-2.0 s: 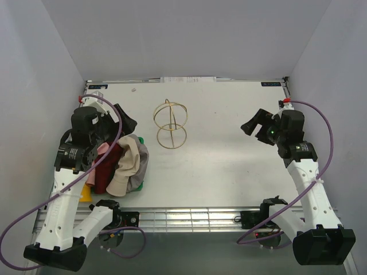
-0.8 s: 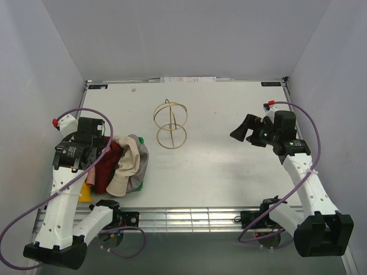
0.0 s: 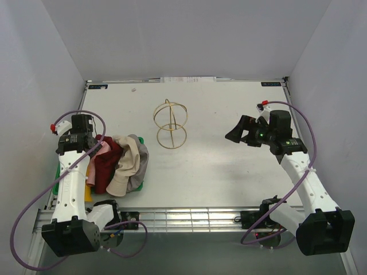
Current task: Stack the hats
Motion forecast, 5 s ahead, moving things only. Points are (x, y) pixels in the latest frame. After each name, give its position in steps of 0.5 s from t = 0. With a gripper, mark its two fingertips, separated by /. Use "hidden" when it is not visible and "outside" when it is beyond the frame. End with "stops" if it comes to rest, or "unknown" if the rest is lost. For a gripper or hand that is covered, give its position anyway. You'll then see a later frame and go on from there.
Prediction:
yellow bucket hat: (84, 175) (87, 163) (94, 138) (101, 112) (131, 91) (165, 78) (169, 83) (174, 88) (175, 95) (175, 110) (175, 111)
robot's left gripper: (78, 165)/(91, 152) (85, 160)/(85, 160) (79, 132)/(79, 132) (81, 97)/(81, 97) (110, 64)/(110, 64) (154, 60)/(154, 60) (166, 82)/(166, 82) (171, 70)/(171, 70) (172, 72)/(172, 72) (168, 98)/(168, 98) (162, 99)/(162, 99)
robot's right gripper: (226, 136)/(240, 139) (225, 137)/(239, 141) (225, 137)/(238, 141) (224, 133)/(237, 136) (222, 121)/(235, 124) (220, 119)/(233, 122) (220, 119)/(233, 122) (218, 117)/(231, 121) (215, 106)/(226, 110) (211, 104)/(222, 108) (208, 106)/(219, 110)

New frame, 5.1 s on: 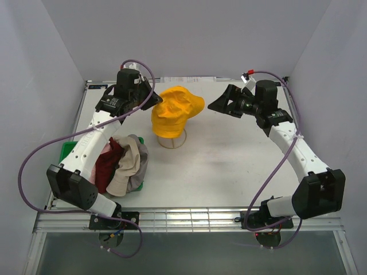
yellow bucket hat: (175, 111) (175, 111) (175, 111) (175, 111) (173, 113) (173, 119) (172, 120) (172, 122) stops
robot's left gripper: (162, 100)/(162, 100) (162, 101)/(162, 101) (162, 101)/(162, 101) (162, 101)/(162, 101) (162, 102)/(162, 102) (162, 104)/(162, 104) (160, 105)/(163, 103) (155, 110)/(162, 107) (153, 115)/(160, 112) (150, 109)/(161, 105) (131, 116)/(145, 109)
robot's right gripper: (208, 106)/(219, 110) (204, 104)/(211, 108) (199, 105)/(204, 111) (195, 105)/(199, 111) (196, 104)/(197, 107) (198, 113)/(199, 114) (197, 119)/(199, 121) (196, 119)/(196, 120) (194, 117)/(195, 117) (194, 120)/(194, 120) (191, 117)/(200, 121)

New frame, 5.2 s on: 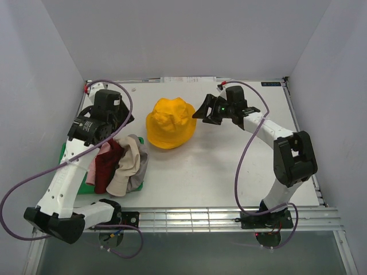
pink bucket hat: (94, 158) (94, 159) (94, 160) (93, 160) (92, 146) (98, 121) (119, 108) (140, 94) (155, 86) (162, 84) (169, 82)
robot's left gripper: (115, 123)/(129, 115) (90, 151)/(101, 143) (95, 148)/(107, 140) (102, 146)/(103, 145) (95, 133)/(95, 133) (84, 101)/(84, 101) (108, 72)/(108, 72) (136, 60)/(136, 60) (155, 56)/(155, 56) (166, 57)/(166, 57) (168, 60)/(168, 60)
robot's right gripper: (193, 116)/(202, 121) (196, 122)/(205, 125) (198, 125)/(206, 128) (198, 126)/(206, 128) (198, 125)/(205, 127) (196, 115)/(204, 117) (189, 97)/(196, 100) (181, 83)/(185, 89) (182, 85)/(183, 93) (182, 84)/(180, 93) (185, 84)/(181, 91)

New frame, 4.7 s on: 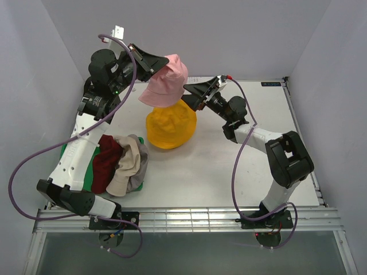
pink bucket hat: (165, 82) (171, 82) (164, 82) (160, 89) (161, 97) (167, 104) (169, 108) (170, 109) stops
robot's left gripper: (168, 59)/(168, 59) (167, 63)/(167, 63) (157, 66)/(157, 66) (147, 64)/(147, 64) (152, 75)/(152, 75) (156, 84)/(156, 84) (154, 93)/(158, 93) (139, 97)/(152, 92) (133, 109)/(144, 100) (145, 115)/(153, 105) (150, 112)/(151, 109)
robot's right gripper: (184, 85)/(180, 94) (185, 85)/(182, 90) (180, 83)/(180, 84) (172, 86)/(172, 86) (176, 101)/(176, 101) (187, 109)/(187, 109) (189, 116)/(189, 116) (190, 115)/(190, 115) stops

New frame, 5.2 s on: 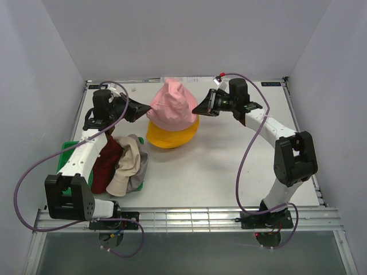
pink bucket hat: (172, 106) (172, 101) (169, 97) (169, 111) (169, 115) (170, 117) (169, 117) (166, 112) stops
robot's left gripper: (150, 108)/(150, 108) (149, 101)/(149, 101) (144, 101)/(144, 101) (145, 116)/(145, 116) (147, 121)/(147, 121) (148, 124)/(148, 124) (143, 129)/(149, 123) (139, 120)/(146, 114) (138, 122)/(147, 116) (137, 126)/(147, 119) (138, 126)/(147, 119)
robot's right gripper: (193, 111)/(193, 111) (193, 107)/(193, 107) (191, 100)/(191, 100) (189, 111)/(189, 111) (190, 117)/(190, 117) (190, 120)/(190, 120) (188, 116)/(189, 116) (186, 109)/(190, 111) (186, 107)/(193, 111) (191, 117)/(199, 123) (188, 116)/(193, 124)

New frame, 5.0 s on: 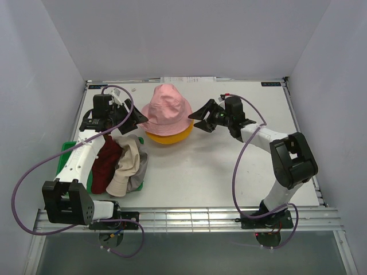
robot's left gripper: (138, 126)/(147, 119) (138, 126)/(148, 119) (138, 126)/(148, 120) (134, 124)/(145, 116) (133, 120)/(140, 110) (139, 117)/(144, 107) (140, 118)/(145, 108) (143, 114)/(144, 111) (144, 119)/(144, 119) stops
robot's right gripper: (189, 116)/(194, 124) (187, 115)/(190, 120) (188, 119)/(188, 120) (190, 115)/(190, 115) (189, 113)/(189, 113) (190, 115)/(190, 115) (191, 115)/(191, 115) (191, 115)/(191, 115) (193, 115)/(193, 115) (194, 117)/(194, 117) (194, 118)/(194, 118)

